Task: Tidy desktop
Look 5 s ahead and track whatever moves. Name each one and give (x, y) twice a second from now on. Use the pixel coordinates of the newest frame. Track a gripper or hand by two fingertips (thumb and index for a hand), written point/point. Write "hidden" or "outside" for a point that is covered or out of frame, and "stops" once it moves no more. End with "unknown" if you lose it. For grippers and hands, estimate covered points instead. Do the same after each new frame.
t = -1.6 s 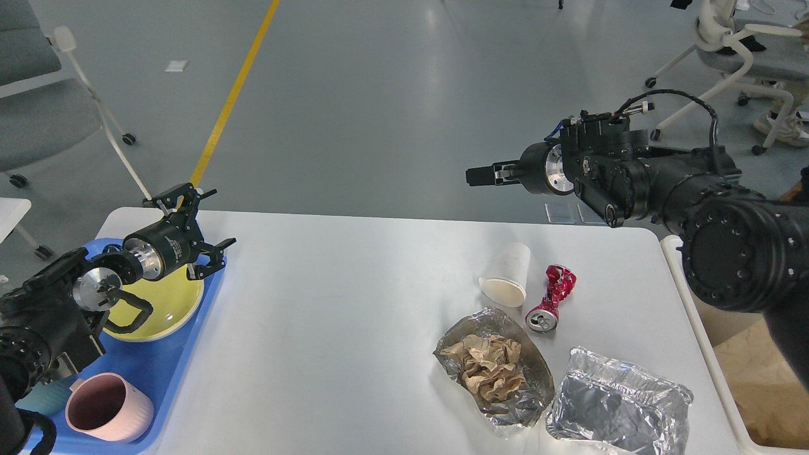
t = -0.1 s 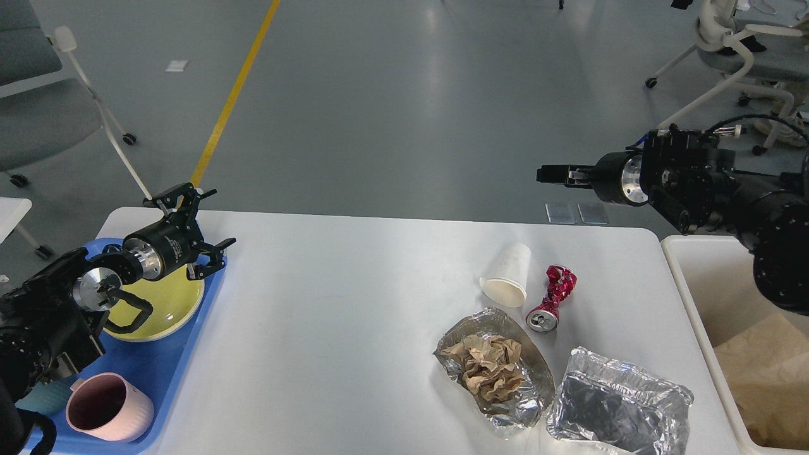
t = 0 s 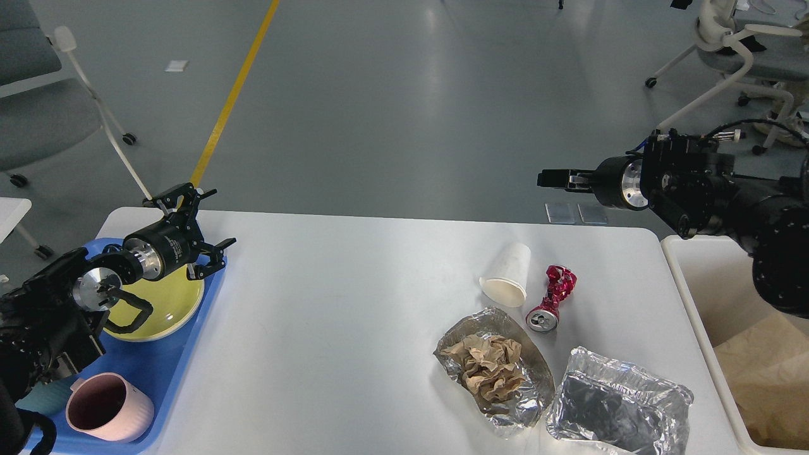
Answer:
robot's right gripper: (539, 181)/(582, 185) (542, 189)/(584, 193) (536, 169)/(579, 172) (598, 139)/(643, 157) (688, 43)/(743, 68) (638, 137)/(691, 150) (521, 223)/(566, 226) (515, 276)/(557, 276) (535, 303)/(576, 303) (536, 311)/(577, 312) (533, 312)/(568, 314)

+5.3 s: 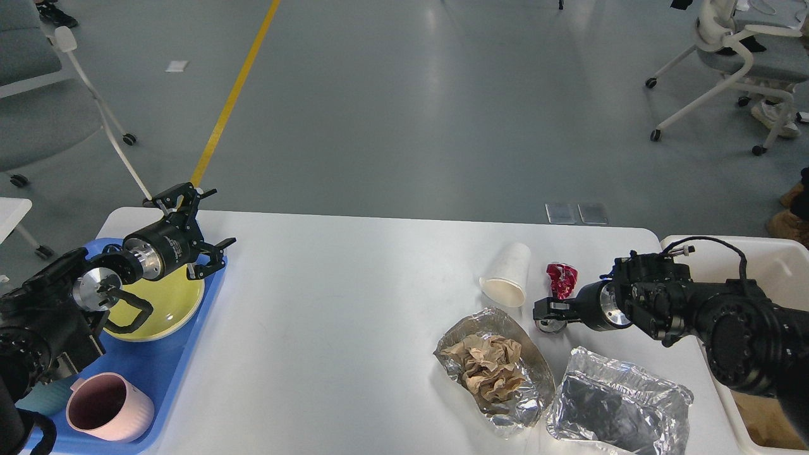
crushed red can: (556, 297) (560, 298) (589, 270) (618, 132) (705, 130) (777, 222) (801, 302) (794, 316) (791, 322) hidden hidden
robot's right gripper: (536, 315)/(560, 317) (540, 316)/(560, 318) (573, 282)/(586, 286) (600, 153)/(605, 154) (683, 148)/(683, 148) (779, 207)/(779, 207) (801, 328)/(801, 328) (775, 333)/(779, 334) (751, 329)/(808, 347) (752, 324)/outside (784, 251)/outside

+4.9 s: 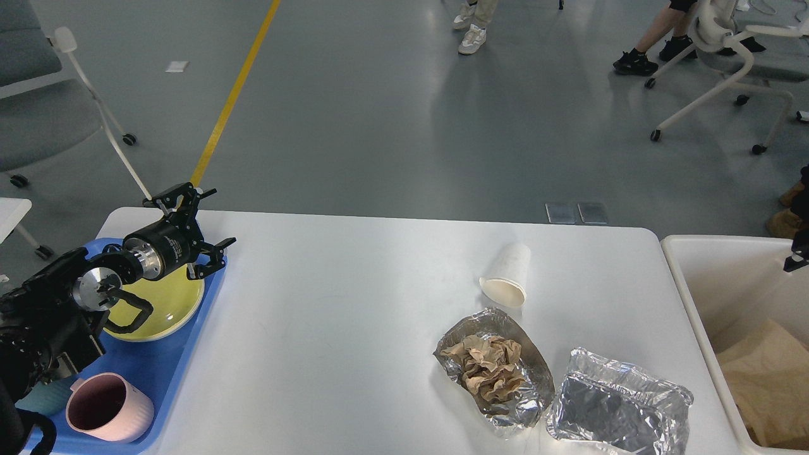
robot's right gripper: (785, 264)/outside (719, 177)/(783, 195) (571, 132)/(628, 138) (439, 177)/(490, 175) (415, 209)/(460, 202) (440, 241)/(481, 234) (484, 253)/(526, 248) (517, 266)/(562, 263) (520, 285)/(566, 288) (510, 282)/(555, 287) (502, 266)/(544, 275)

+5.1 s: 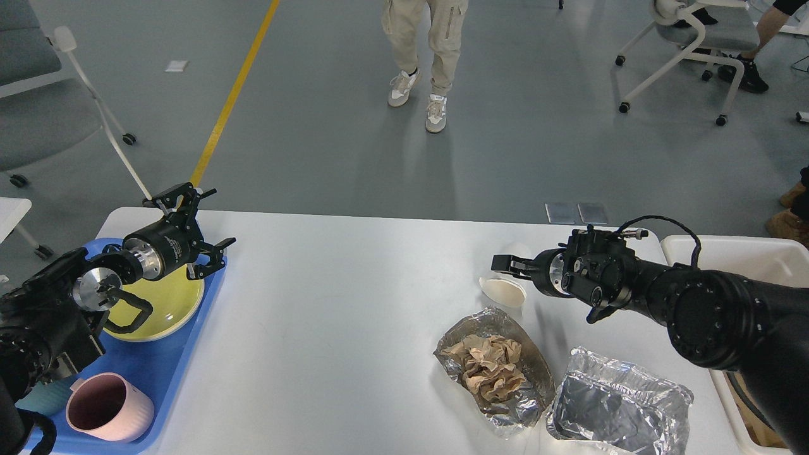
white paper cup: (507, 274) (507, 274) (502, 269) (503, 261) (499, 262) (497, 277) (510, 254) (526, 183) (563, 128) (696, 182) (790, 268)
robot's right gripper: (499, 266)/(540, 276) (485, 274)/(524, 287) (484, 276)/(512, 287) (494, 286)/(497, 287) (494, 295)/(494, 295) (498, 304)/(498, 304) (510, 296)/(510, 296) (527, 233)/(527, 233) (573, 159)/(573, 159) (751, 191)/(751, 191) outside

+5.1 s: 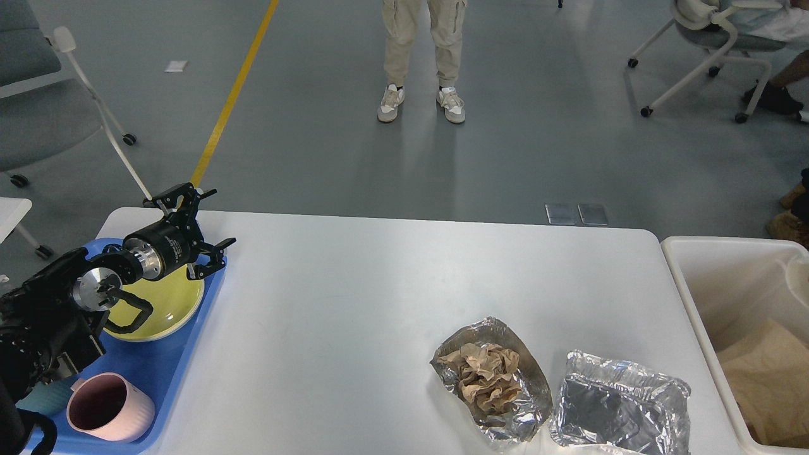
white paper cup: (800, 278) (799, 302) (728, 353) hidden hidden hidden hidden hidden hidden hidden hidden
robot's right gripper: outside outside (763, 330)/outside (774, 326)/outside (758, 221)/outside (633, 133)/(703, 139) (506, 140)/(565, 135) (510, 253)/(559, 250) (494, 323)/(539, 322) (469, 336)/(513, 335) (486, 335)/(526, 335)

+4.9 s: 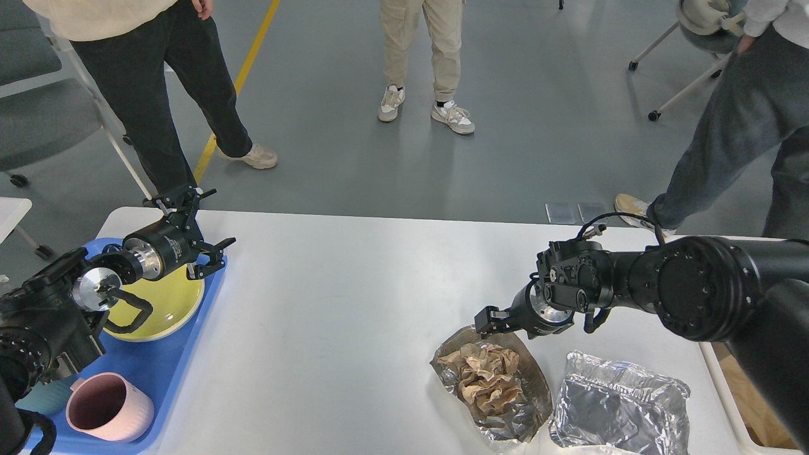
crumpled foil tray: (493, 380) (493, 380) (489, 377) (493, 400) (485, 346) (488, 213) (581, 172) (706, 195) (774, 256) (783, 298) (780, 308)
crumpled brown paper: (485, 377) (485, 377) (485, 368) (489, 392) (476, 332) (477, 200) (569, 162) (695, 187) (765, 251) (773, 294) (761, 341)
red soda can: hidden (212, 114) (345, 81) (663, 186) (717, 321) (718, 344) stops
hand on the left: outside (212, 96)/(204, 118) (340, 56)/(342, 78) (623, 126)/(589, 166) (477, 92)/(461, 109) (364, 57)/(367, 64) outside outside outside outside outside
hand on the right: (197, 9)/(202, 18) (268, 18)/(271, 27) (341, 10)/(341, 18) outside outside outside outside outside (377, 33)/(387, 40) (373, 40)/(373, 49) (384, 43)/(387, 53)
robot's right gripper: (483, 334)/(525, 333) (498, 343)/(521, 343) (510, 348)/(510, 348) (517, 371)/(517, 371) (516, 329)/(516, 329) (514, 173)/(514, 173) (590, 122)/(590, 122) (750, 156)/(750, 156) outside outside outside

